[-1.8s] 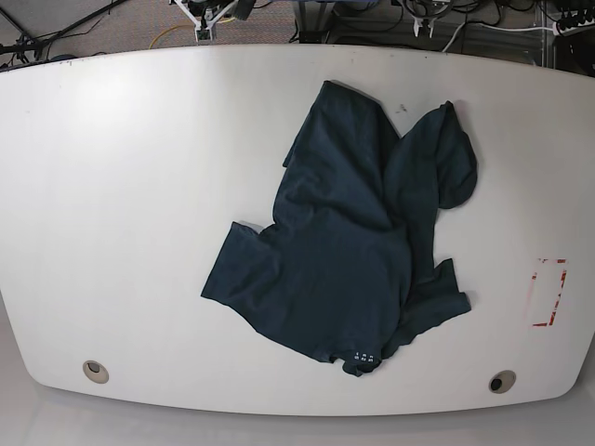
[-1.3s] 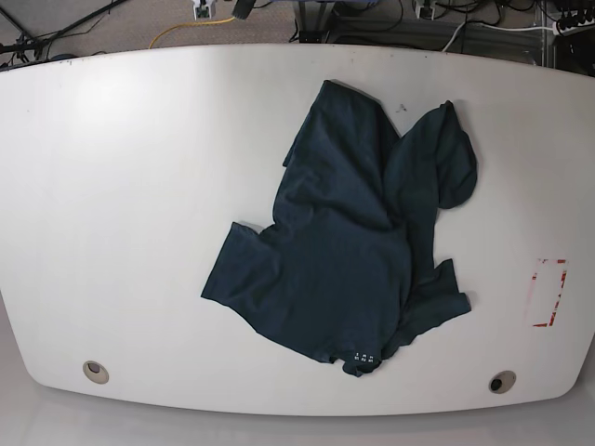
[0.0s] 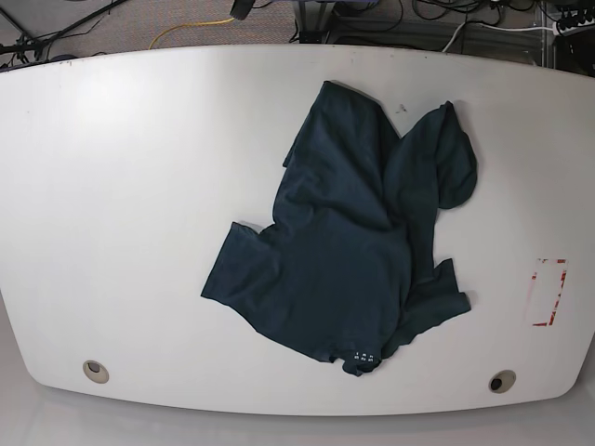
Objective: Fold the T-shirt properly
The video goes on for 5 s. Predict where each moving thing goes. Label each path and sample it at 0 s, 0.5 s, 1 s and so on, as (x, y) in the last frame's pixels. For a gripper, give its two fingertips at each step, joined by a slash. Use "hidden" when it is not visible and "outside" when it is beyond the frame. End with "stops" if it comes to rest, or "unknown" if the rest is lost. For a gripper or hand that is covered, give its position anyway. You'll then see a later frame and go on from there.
dark teal T-shirt: (348, 239) (348, 239) (348, 239) (348, 239) (348, 239) (348, 239) (352, 237) (363, 226) (375, 215) (383, 208) (385, 207)
robot's left gripper: (492, 6)/outside (505, 33)/(475, 29) (500, 47)/(458, 42) (495, 101)/(449, 96) (479, 149)/(434, 140) (465, 137)/(423, 124) (450, 129)/(448, 128) (481, 112)/(479, 111) (493, 102)/(491, 101) stops
robot's right gripper: outside (192, 34)/(177, 34) (189, 102)/(173, 103) (204, 127)/(189, 130) (203, 131)/(188, 134) (201, 155)/(185, 158) (198, 200)/(183, 203) (243, 259)/(214, 266) (286, 292)/(252, 301) (289, 288)/(257, 294) (298, 287)/(266, 291)

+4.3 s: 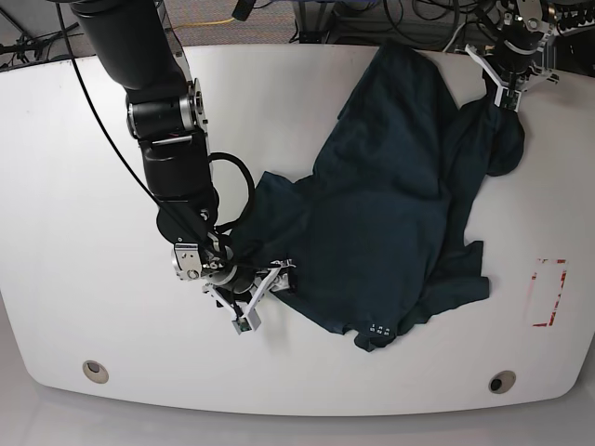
dark teal T-shirt: (382, 208) (384, 207) (387, 206) (380, 214) (367, 230) (355, 249) (344, 274) (359, 308) (374, 336) (324, 274) (339, 220)
robot's left gripper: (498, 101)/(495, 100) (497, 101)/(495, 100) (497, 101)/(495, 100) (512, 117)/(510, 117) (535, 172)/(533, 172) (565, 258)/(563, 257) (568, 268)/(565, 267) outside/(593, 324) outside (584, 233)/(581, 233) (551, 153)/(549, 153)
robot's right gripper: (292, 295)/(260, 302) (289, 289)/(257, 292) (304, 284)/(287, 286) (273, 283)/(271, 283) (205, 314)/(203, 315) (165, 348)/(163, 349) (154, 344)/(152, 344) (146, 394)/(144, 394) (123, 419)/(121, 420) (129, 316)/(127, 317) (135, 213)/(133, 213)

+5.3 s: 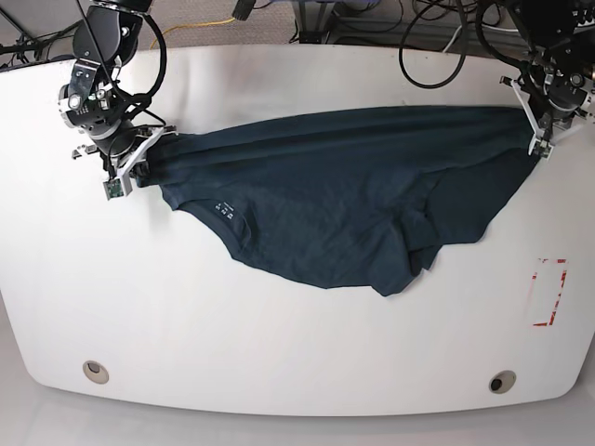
dark teal T-shirt: (349, 187) (349, 180) (348, 177) (346, 177) (346, 177) (346, 177) (345, 175) (343, 172) (327, 181) (289, 215) (315, 346)
robot's left gripper: (546, 128)/(544, 128) (547, 122)/(545, 121) (547, 121)/(545, 120) (547, 121)/(545, 120) (547, 120)/(545, 119) (547, 120)/(545, 120) (542, 122)/(540, 121) (542, 123)/(540, 122) (545, 164)/(543, 163) (541, 259)/(538, 258) (577, 386)/(575, 385)
robot's right gripper: (144, 178)/(142, 179) (165, 159)/(127, 165) (213, 213)/(176, 224) (261, 259)/(228, 271) (277, 262)/(246, 273) (304, 260)/(273, 272) (305, 262)/(291, 268) (283, 244)/(282, 245) (224, 253)/(223, 254) (169, 326)/(168, 326) (109, 435)/(107, 436)

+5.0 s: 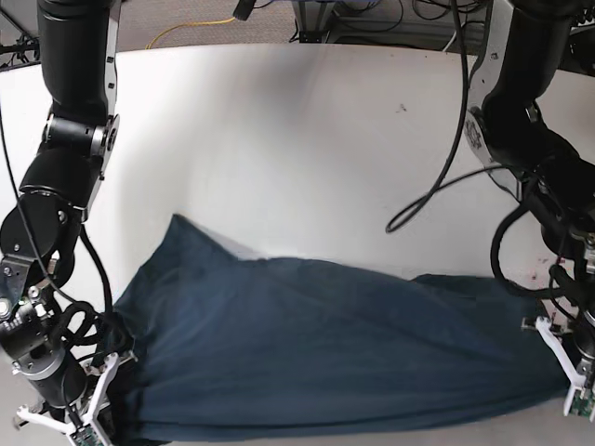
dark teal T-shirt: (315, 346) (333, 395) (304, 294) (309, 226) (309, 214) (309, 202) (308, 199) (307, 197) stops
robot's left gripper: (577, 386)/(575, 385) (578, 429)/(575, 429) (533, 264)/(531, 263) (502, 152)/(501, 151) (501, 159)/(499, 158) (510, 152)/(495, 141) (523, 183)/(484, 157) (539, 192)/(497, 174) (562, 235)/(518, 216) (528, 169)/(490, 143) (508, 151)/(474, 122)
robot's right gripper: (109, 435)/(107, 436) (64, 443)/(63, 444) (104, 282)/(103, 283) (123, 191)/(122, 192) (132, 141)/(131, 141) (149, 118)/(118, 130) (135, 121)/(102, 127) (139, 110)/(107, 116) (139, 113)/(107, 119) (139, 121)/(106, 126) (137, 127)/(105, 132)

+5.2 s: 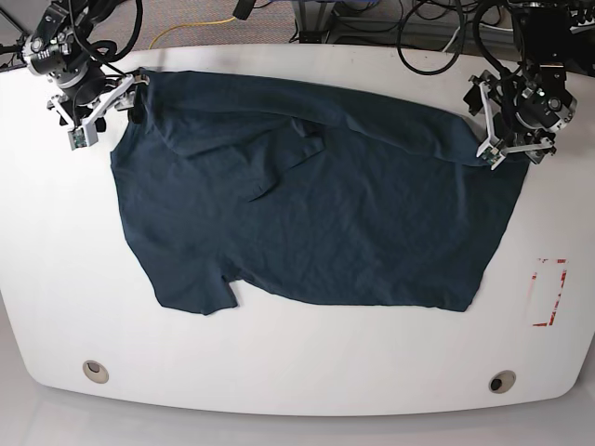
robot's left gripper: (509, 152)/(475, 123) (521, 159)/(489, 134) (512, 151)/(485, 131) (509, 148)/(490, 135) (508, 172)/(507, 171) (526, 221)/(525, 220) (518, 226)/(517, 225) (515, 225)/(513, 224) (514, 225)/(513, 224) (514, 225)/(512, 224) (512, 219)/(510, 218)
robot's right gripper: (137, 127)/(104, 132) (138, 127)/(105, 133) (138, 127)/(106, 133) (138, 127)/(106, 133) (138, 127)/(106, 133) (144, 127)/(112, 132) (150, 136)/(117, 142) (185, 151)/(153, 161) (185, 152)/(156, 158) (191, 143)/(162, 150) (197, 146)/(175, 152)

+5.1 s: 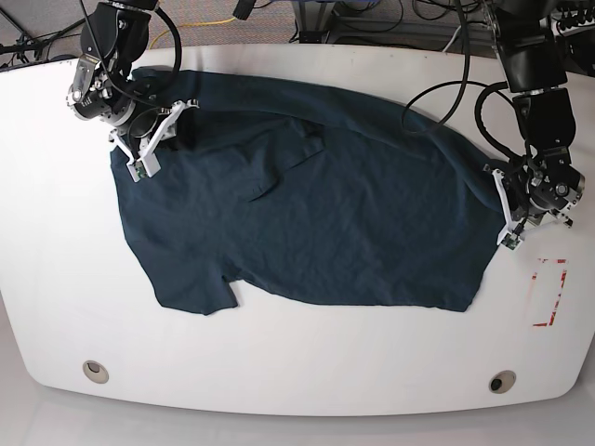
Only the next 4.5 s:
dark teal T-shirt: (304, 194) (304, 194) (295, 200) (292, 205) (290, 207) (290, 207) (290, 207) (290, 207) (289, 207) (302, 189)
robot's left gripper: (512, 219)/(511, 218) (512, 219)/(511, 218) (512, 219)/(511, 219) (506, 212)/(505, 211) (507, 230)/(497, 225) (522, 243)/(489, 224) (532, 209)/(499, 192) (530, 210)/(497, 193) (514, 204)/(496, 196) (523, 160)/(521, 159)
robot's right gripper: (191, 148)/(180, 151) (182, 150)/(181, 151) (153, 163)/(151, 163) (140, 178)/(139, 179) (136, 178)/(117, 181) (116, 158)/(86, 161) (123, 117)/(93, 117) (131, 111)/(102, 110) (121, 110)/(113, 110) (120, 102)/(117, 102)

